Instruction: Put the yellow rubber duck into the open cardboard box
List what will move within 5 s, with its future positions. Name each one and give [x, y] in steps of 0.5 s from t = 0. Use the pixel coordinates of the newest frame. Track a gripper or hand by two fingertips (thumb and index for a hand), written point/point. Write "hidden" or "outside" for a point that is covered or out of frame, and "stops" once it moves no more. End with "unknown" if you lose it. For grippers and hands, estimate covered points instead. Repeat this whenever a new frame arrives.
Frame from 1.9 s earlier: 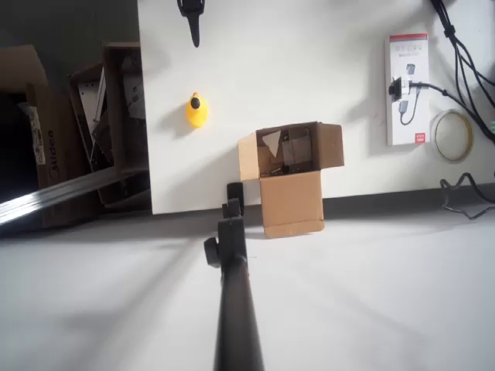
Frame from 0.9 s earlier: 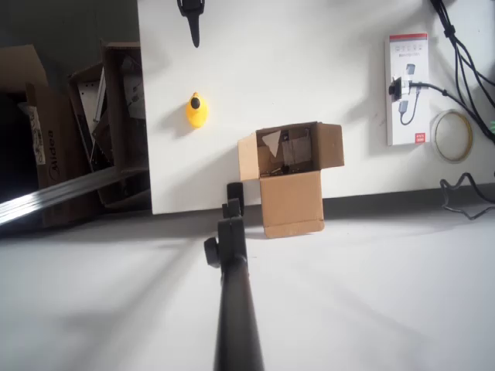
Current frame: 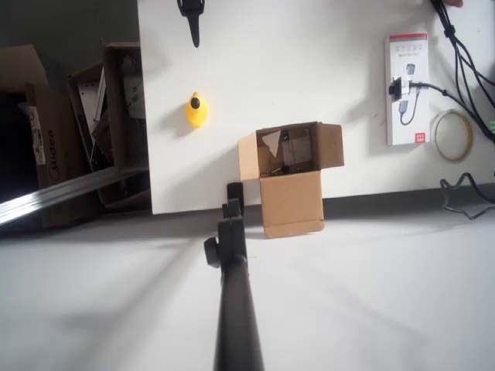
yellow rubber duck: [196, 111] [196, 111] [196, 111] [196, 111] [196, 111] [196, 111] [196, 111] [196, 111] [196, 111] [196, 108] [209, 109]
black robot gripper: [196, 46]/[196, 45] [198, 49]/[198, 48] [197, 47]/[197, 46] [197, 68]/[197, 62] [196, 89]/[196, 79] [196, 107]/[196, 93] [195, 111]/[195, 95] [195, 116]/[195, 97] [194, 118]/[195, 99] [193, 111]/[195, 98] [206, 111]/[206, 96]
human hand: [459, 5]/[449, 2] [483, 6]/[473, 8] outside outside outside [491, 39]/[478, 34] [491, 51]/[478, 43] [491, 63]/[478, 52] [491, 71]/[478, 58] [490, 64]/[478, 53] outside

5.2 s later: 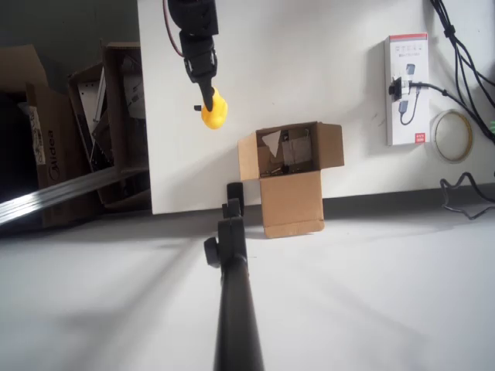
yellow rubber duck: [213, 109] [249, 118] [274, 124] [281, 134] [270, 160] stops
black robot gripper: [210, 111]/[210, 95] [246, 120]/[244, 105] [271, 126]/[267, 112] [282, 131]/[276, 117] [282, 137]/[273, 122] [267, 125]/[263, 118] [244, 99]/[244, 95] [200, 39]/[200, 38] [194, 39]/[195, 37] [189, 39]/[190, 37] [196, 45]/[196, 43]

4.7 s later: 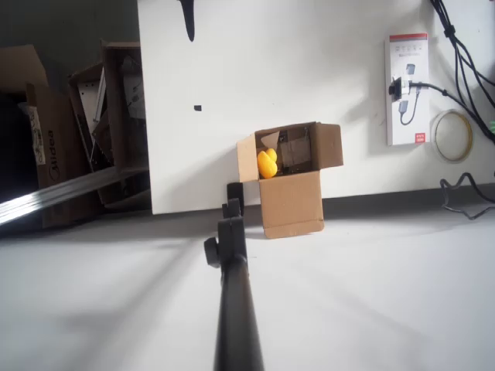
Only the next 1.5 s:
human hand: outside [487, 7]/[476, 11] [474, 4]/[457, 2] outside

